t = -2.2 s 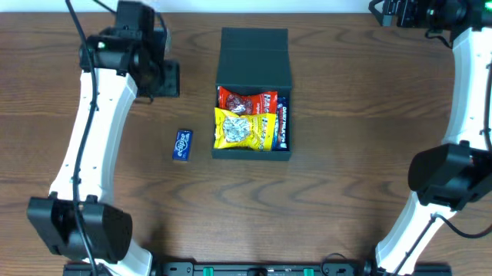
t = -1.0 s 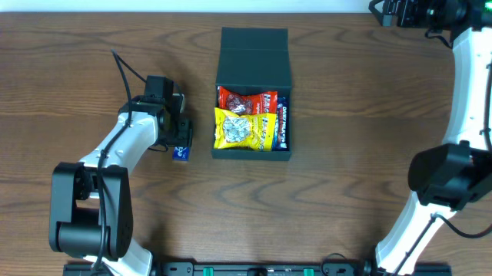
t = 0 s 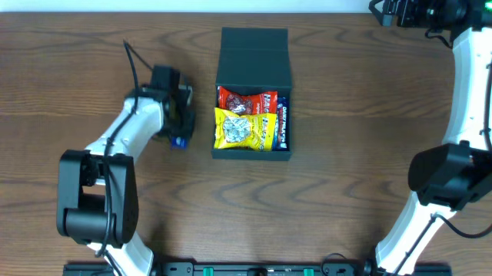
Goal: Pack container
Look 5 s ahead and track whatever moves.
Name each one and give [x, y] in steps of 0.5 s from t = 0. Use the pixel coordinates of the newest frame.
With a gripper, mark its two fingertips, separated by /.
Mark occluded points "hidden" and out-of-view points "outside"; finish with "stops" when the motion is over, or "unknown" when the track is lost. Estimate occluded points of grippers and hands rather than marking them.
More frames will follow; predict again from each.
blue Eclipse gum pack: [181, 132] [211, 126] [242, 120] [273, 113] [272, 117] [272, 117] [272, 117] [272, 117] [271, 115] [268, 112] [266, 112]
red candy bag: [248, 103] [248, 103] [248, 103] [248, 103] hidden [248, 103] [248, 103] [247, 103] [244, 102] [241, 103] [237, 104]
left gripper: [172, 131]/[189, 133] [203, 125]/[220, 128] [235, 118]/[250, 122] [266, 112]/[281, 116] [264, 105]/[288, 112] [132, 40]/[165, 41] [106, 48]/[108, 52] [119, 46]/[121, 51] [128, 44]/[130, 48] [147, 52]/[148, 56] [162, 66]/[163, 69]
right gripper: [371, 5]/[383, 24] [372, 5]/[384, 23] [374, 4]/[385, 22] [376, 4]/[386, 21] [375, 5]/[385, 22] [314, 34]/[326, 48] [307, 71]/[309, 75] [297, 81]/[298, 86] [287, 76]/[288, 81] [279, 64]/[281, 69] [277, 68]/[278, 74]

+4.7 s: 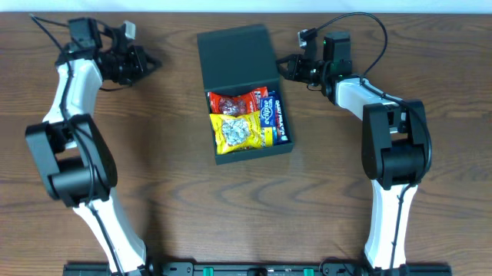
blue Eclipse gum pack: [267, 112] [266, 112] [265, 112] [262, 113] [251, 119] stops
dark green box with hinged lid: [244, 94] [242, 95] [240, 96] [236, 97] [228, 101] [224, 103] [224, 103] [224, 103] [224, 97] [224, 90] [222, 89]
yellow candy bag: [241, 132] [241, 133] [240, 134] [237, 135] [225, 140] [220, 142] stops
red candy bag: [238, 103] [237, 104] [235, 105] [232, 107] [222, 112] stops
Dairy Milk chocolate bar: [278, 118] [277, 118] [276, 117] [273, 118] [263, 125] [258, 127] stops
left gripper: [159, 61]/[160, 65] [165, 69]/[165, 72] [170, 76]/[170, 79] [175, 82]/[174, 85] [177, 80]/[177, 83] [181, 81]/[180, 84] [182, 84]/[181, 87] [185, 86]/[184, 89] [185, 76]/[184, 79] [184, 66]/[184, 70] [179, 57]/[179, 61]
right gripper: [276, 61]/[278, 67] [278, 73]/[279, 78] [279, 84]/[280, 88] [279, 96]/[279, 99] [268, 107]/[269, 110] [269, 95]/[270, 98] [268, 77]/[268, 81] [259, 84]/[260, 87] [259, 69]/[259, 75] [258, 53]/[259, 63] [260, 57]/[261, 70]

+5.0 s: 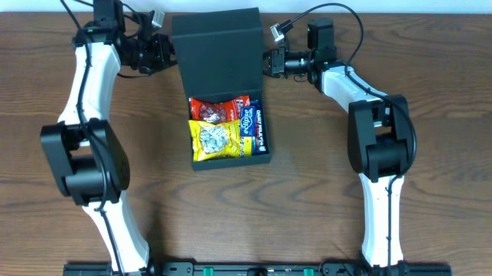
dark green box with hinged lid: [222, 89] [226, 114] [229, 130] [229, 130] [230, 130] stops
left gripper: [179, 57]/[179, 61] [177, 66]/[177, 70] [173, 72]/[173, 75] [166, 80]/[166, 84] [174, 100]/[173, 103] [184, 115]/[184, 123] [169, 124]/[168, 142] [153, 133]/[152, 161] [171, 136]/[165, 166] [172, 140]/[166, 169] [156, 153]/[161, 185]
right gripper: [260, 57]/[261, 70] [247, 69]/[248, 76] [241, 75]/[242, 78] [258, 68]/[259, 71] [286, 63]/[286, 66] [296, 80]/[298, 87] [305, 110]/[309, 126] [314, 139]/[321, 166] [296, 159]/[308, 186] [294, 165]/[305, 189] [294, 165]/[305, 189]

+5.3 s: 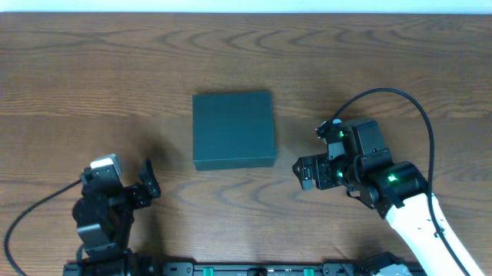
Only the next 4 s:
right gripper: [294, 165]/[305, 189] [294, 165]/[305, 189] [294, 165]/[305, 189] [294, 165]/[306, 189] [299, 166]/[310, 193] [313, 174]/[320, 205] [327, 182]/[330, 217] stops

